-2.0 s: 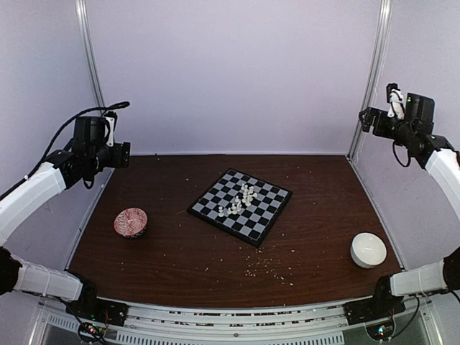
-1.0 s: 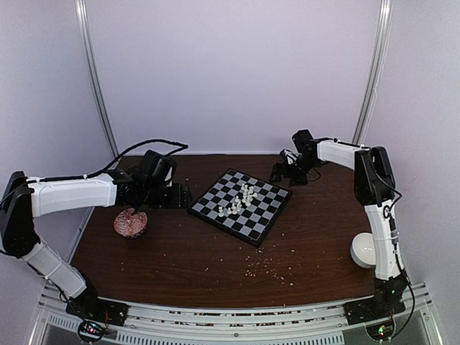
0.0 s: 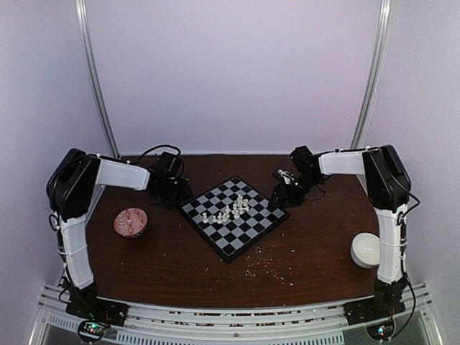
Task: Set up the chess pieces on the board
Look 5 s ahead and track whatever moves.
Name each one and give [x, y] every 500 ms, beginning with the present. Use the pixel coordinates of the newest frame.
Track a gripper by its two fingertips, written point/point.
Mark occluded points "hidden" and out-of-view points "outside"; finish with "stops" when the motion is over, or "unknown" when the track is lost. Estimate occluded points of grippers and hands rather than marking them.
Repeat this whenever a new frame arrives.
black and grey chessboard: [234, 217] [228, 229] [227, 231] [227, 231] [227, 231] [228, 236] [228, 241] stops
tall white chess piece: [205, 218] [193, 224] [191, 224] [191, 224] [191, 224] [194, 225] [197, 227] stops
tall white chess piece: [228, 212] [226, 222] [224, 226] [224, 226] [224, 226] [226, 231] [227, 237] stops
white chess bishop: [227, 216] [226, 229] [223, 232] [223, 232] [223, 232] [224, 237] [224, 243] stops
white chess knight: [219, 219] [212, 229] [209, 231] [209, 231] [209, 231] [211, 234] [212, 238] stops
robot's left gripper: [180, 204]/[193, 196] [197, 198]/[206, 193] [206, 198]/[216, 193] [167, 185]/[180, 179] [172, 204]/[183, 198] [186, 210]/[197, 205] [181, 207]/[194, 202] [175, 233]/[175, 233] [191, 246]/[191, 246] [193, 248]/[193, 248] [173, 259]/[173, 259]
robot's right gripper: [270, 206]/[280, 208] [266, 233]/[274, 231] [268, 245]/[276, 242] [269, 245]/[276, 242] [269, 245]/[276, 242] [268, 248]/[274, 245] [268, 249]/[275, 246] [268, 248]/[275, 245] [269, 246]/[275, 243] [274, 239]/[282, 237] [276, 231]/[283, 228]

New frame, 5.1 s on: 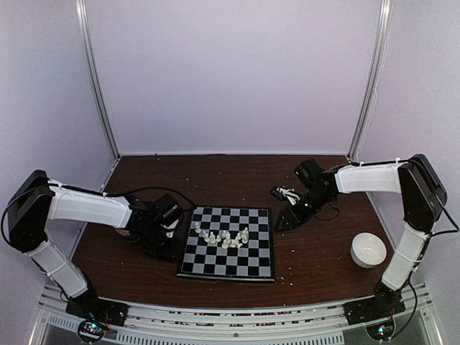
tall white chess piece: [198, 227] [204, 229] [204, 229] [204, 229] [204, 229] [204, 228] [210, 228] [229, 246] [233, 255] [238, 260] [241, 265]
robot's left gripper: [174, 259]/[175, 259] [186, 258]/[187, 259] [190, 210]/[205, 218] [197, 218]/[207, 223] [201, 225]/[207, 229] [202, 228]/[205, 229] [208, 222]/[210, 224] [228, 246]/[229, 248] [235, 256]/[236, 259] [238, 260]/[238, 262] [242, 264]/[242, 266]
robot's right gripper: [276, 230]/[283, 227] [288, 217]/[296, 214] [310, 195]/[320, 184] [311, 217]/[321, 204] [311, 219]/[320, 205] [311, 219]/[320, 206] [311, 219]/[320, 206] [310, 219]/[319, 206] [310, 220]/[319, 207] stops

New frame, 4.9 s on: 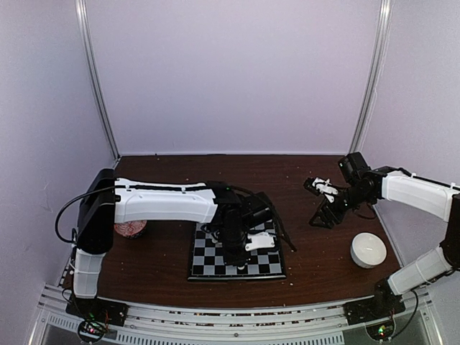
tall white chess piece: hidden hidden hidden hidden [236, 239] [236, 239] [236, 239] [236, 239] [236, 239] [233, 232] [233, 256]
robot's left gripper: [240, 263]/[241, 265] [242, 264]/[243, 266] [242, 265]/[243, 268] [242, 247]/[243, 259] [235, 208]/[242, 218] [237, 225]/[243, 233] [235, 231]/[238, 236] [234, 236]/[237, 239] [234, 236]/[236, 238] [234, 221]/[236, 223] [232, 258]/[232, 261]

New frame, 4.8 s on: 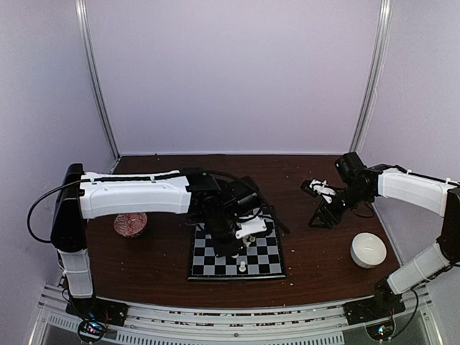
tall white chess piece: [234, 252] [231, 263] [231, 267] stops
robot's left gripper: [233, 249]/[234, 252] [231, 262]/[231, 264] [231, 266]/[231, 269] [230, 264]/[231, 267] [231, 265]/[231, 268] [231, 266]/[231, 268] [228, 265]/[229, 272] [222, 216]/[227, 226] [230, 227]/[236, 235] [231, 237]/[236, 245] [233, 240]/[236, 244]

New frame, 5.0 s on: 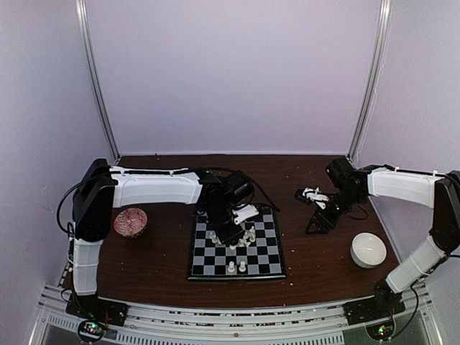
white chess bishop: [233, 245] [233, 245] [232, 244] [221, 257] [218, 266] [220, 268] stops
robot's left gripper: [233, 240]/[236, 244] [233, 241]/[236, 245] [233, 241]/[235, 243] [220, 249]/[221, 250] [218, 262]/[219, 263] [221, 266]/[221, 267] [218, 260]/[222, 268] [191, 188]/[199, 196] [161, 168]/[171, 171] stops
robot's right gripper: [306, 232]/[312, 221] [306, 233]/[312, 222] [307, 233]/[312, 222] [305, 232]/[311, 221] [305, 233]/[310, 222] [305, 234]/[310, 223] [305, 234]/[310, 223] [287, 213]/[291, 202] [247, 224]/[249, 214] [234, 236]/[237, 227] [221, 240]/[224, 231]

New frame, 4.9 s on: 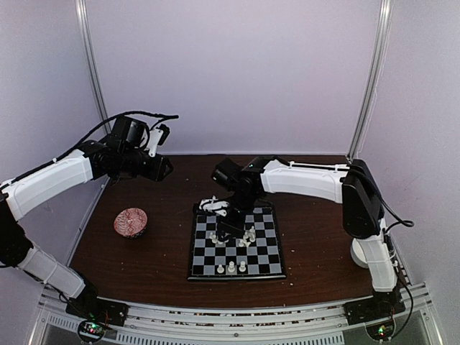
white chess knight: [220, 240] [220, 240] [220, 238] [221, 236] [233, 245] [249, 256] [263, 266] stops
robot's right gripper: [222, 239]/[224, 231] [222, 242]/[224, 236] [220, 242]/[221, 238] [220, 240]/[221, 239] [237, 231]/[238, 230] [269, 261]/[269, 259] [263, 267]/[263, 265] [264, 268]/[263, 265] [259, 256]/[259, 247] [249, 234]/[252, 227] [249, 238]/[252, 232]

